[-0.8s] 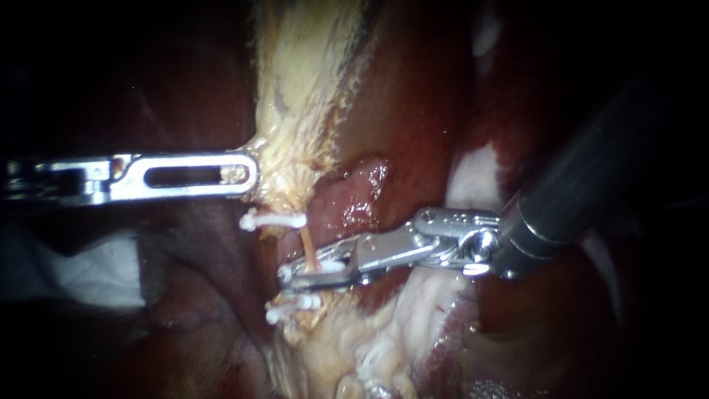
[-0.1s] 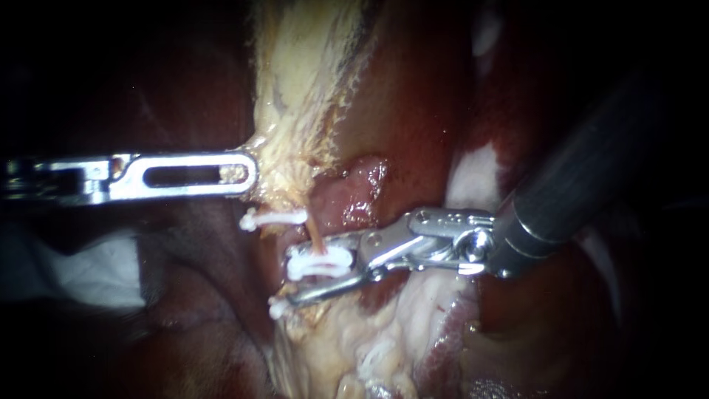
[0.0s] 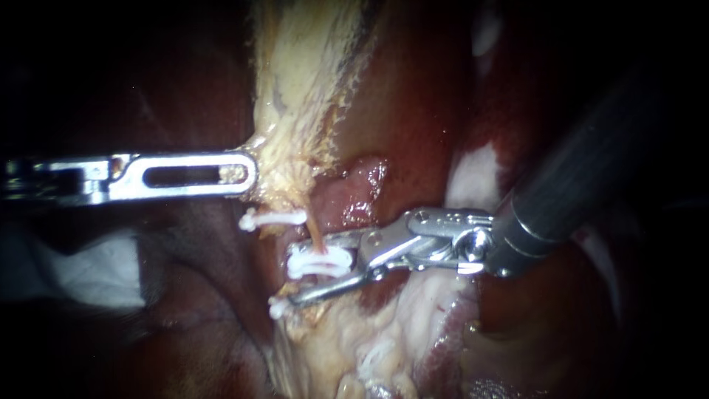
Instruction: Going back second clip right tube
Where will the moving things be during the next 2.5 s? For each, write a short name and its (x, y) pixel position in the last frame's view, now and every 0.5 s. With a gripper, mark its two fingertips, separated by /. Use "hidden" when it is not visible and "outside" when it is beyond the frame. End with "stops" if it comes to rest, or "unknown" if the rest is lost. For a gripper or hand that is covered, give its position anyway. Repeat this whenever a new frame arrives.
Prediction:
yellowish gallbladder with tubes: (306, 109) (305, 109) (304, 110) (305, 110) (314, 107) (329, 107)
white surgical clip: (320, 267) (313, 266) (312, 267) (314, 268) (323, 265) (339, 264)
left gripper: (257, 172)/(254, 177) (255, 173)/(252, 178) (254, 173)/(251, 178) (256, 173)/(253, 178) (274, 173)/(270, 178) (312, 170)/(309, 175)
right gripper: (288, 249)/(291, 303) (308, 235)/(302, 291) (354, 219)/(354, 282) (417, 212)/(424, 281) (444, 209)/(451, 280) (443, 205)/(451, 275)

